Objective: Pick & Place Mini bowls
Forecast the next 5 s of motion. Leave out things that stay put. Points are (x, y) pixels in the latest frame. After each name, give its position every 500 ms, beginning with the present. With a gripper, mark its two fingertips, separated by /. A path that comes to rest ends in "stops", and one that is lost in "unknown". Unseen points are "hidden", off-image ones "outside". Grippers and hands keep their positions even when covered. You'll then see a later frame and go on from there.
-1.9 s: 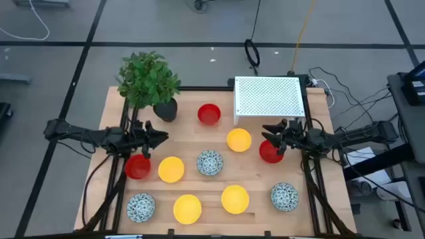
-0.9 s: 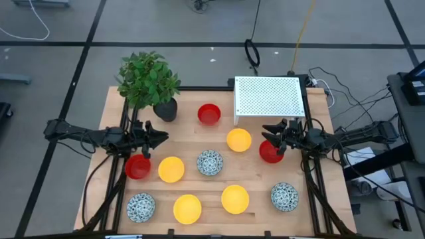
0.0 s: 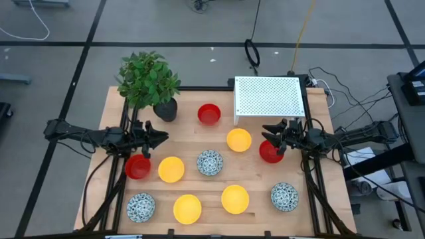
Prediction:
robot's right gripper: (261, 134)/(262, 128) (261, 134)/(262, 128) (262, 133)/(263, 127) (267, 129)/(266, 123) (267, 128)/(266, 124) (262, 135)/(261, 129) (260, 143)/(262, 135) (264, 158)/(267, 150) (260, 159)/(263, 152) (262, 159)/(265, 153) (264, 160)/(265, 160)

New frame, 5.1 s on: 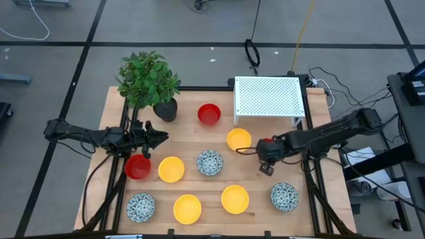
red bowl: (270, 149) (266, 118) hidden (291, 87) (292, 86) hidden (296, 85) stops
yellow bowl: (239, 140) (239, 140) (239, 140) (239, 140) (239, 140) (239, 140) (239, 140) (239, 140) (239, 140) (235, 144) (237, 126)
robot's right gripper: (263, 160)/(263, 160) (253, 137)/(253, 137) (274, 102)/(274, 102) (282, 94)/(282, 94) (283, 90)/(285, 89) (273, 96)/(277, 92) (248, 139)/(247, 134) (239, 157)/(239, 148) (240, 157)/(239, 149) (238, 155)/(238, 155) (232, 141)/(232, 141)

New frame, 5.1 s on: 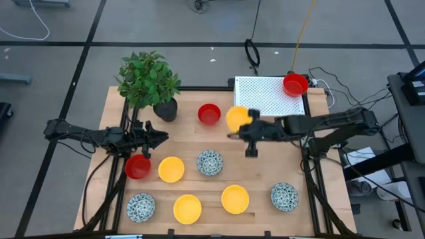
yellow bowl: (238, 119) (256, 94) hidden (250, 85) stops
blue and white patterned bowl: (284, 197) (284, 197) (284, 197) (284, 197) (284, 197) (284, 197) (284, 197) (284, 197) (285, 192) (280, 180) (275, 147)
robot's right gripper: (237, 132)/(237, 132) (248, 103)/(248, 103) (244, 94)/(244, 94) (240, 90)/(241, 89) (242, 110)/(246, 105) (271, 175)/(273, 169) (283, 210)/(284, 201) (281, 212)/(280, 203) (277, 201)/(277, 196) (280, 194)/(280, 194) (270, 157)/(270, 156)

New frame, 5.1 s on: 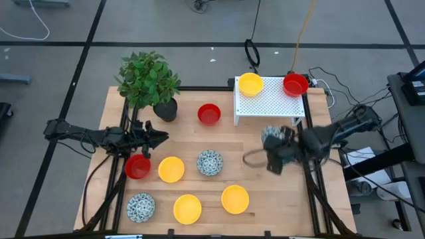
blue and white patterned bowl: (274, 139) (272, 112) (269, 103) stops
robot's right gripper: (269, 148)/(269, 148) (265, 119)/(265, 119) (262, 113)/(263, 113) (263, 114)/(267, 109) (237, 123)/(240, 116) (213, 137)/(214, 127) (209, 130)/(210, 121) (207, 128)/(209, 119) (211, 128)/(212, 121) (216, 129)/(216, 126) (209, 131)/(209, 131)

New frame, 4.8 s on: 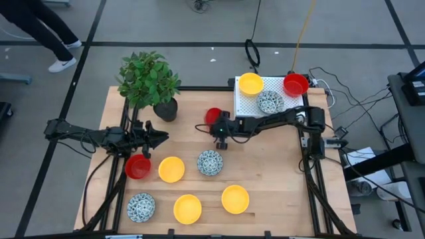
red bowl: (215, 118) (231, 101) (271, 77) (288, 77) (297, 78) (296, 78) hidden hidden (296, 81) stops
robot's left gripper: (168, 134)/(168, 137) (168, 134)/(168, 137) (168, 134)/(168, 137) (168, 134)/(168, 137) (168, 134)/(168, 137) (168, 134)/(168, 137) (168, 134)/(168, 137) (167, 131)/(166, 134) (169, 138)/(169, 142) (188, 165)/(187, 170) (206, 175)/(203, 185)
robot's right gripper: (213, 131)/(213, 130) (220, 113)/(220, 113) (270, 84)/(270, 84) (288, 87)/(288, 87) (287, 85)/(287, 85) (283, 84)/(287, 82) (276, 74)/(282, 71) (262, 79)/(266, 75) (253, 88)/(257, 83) (253, 89)/(257, 84) (250, 110)/(252, 104)

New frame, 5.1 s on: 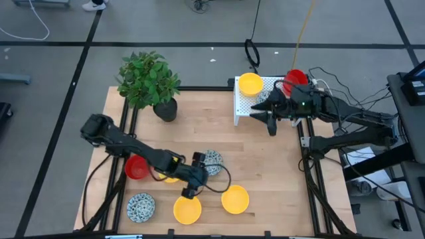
blue and white patterned bowl: (210, 163) (210, 163) (219, 148) (232, 143) (232, 143) (232, 143) (232, 143) (231, 143) (236, 137) (250, 120) (264, 104)
robot's left gripper: (208, 173)/(206, 182) (207, 169)/(206, 174) (218, 158)/(218, 158) (229, 154)/(228, 154) (231, 147)/(231, 156) (222, 134)/(227, 146) (209, 129)/(214, 139) (207, 132)/(212, 142) stops
robot's right gripper: (250, 114)/(251, 108) (250, 128)/(250, 121) (250, 133)/(250, 126) (251, 135)/(252, 127) (253, 138)/(254, 129) (251, 144)/(252, 134) (244, 159)/(242, 151) (238, 155)/(236, 147) (238, 150)/(238, 150) (246, 123)/(246, 123) (259, 109)/(259, 109)

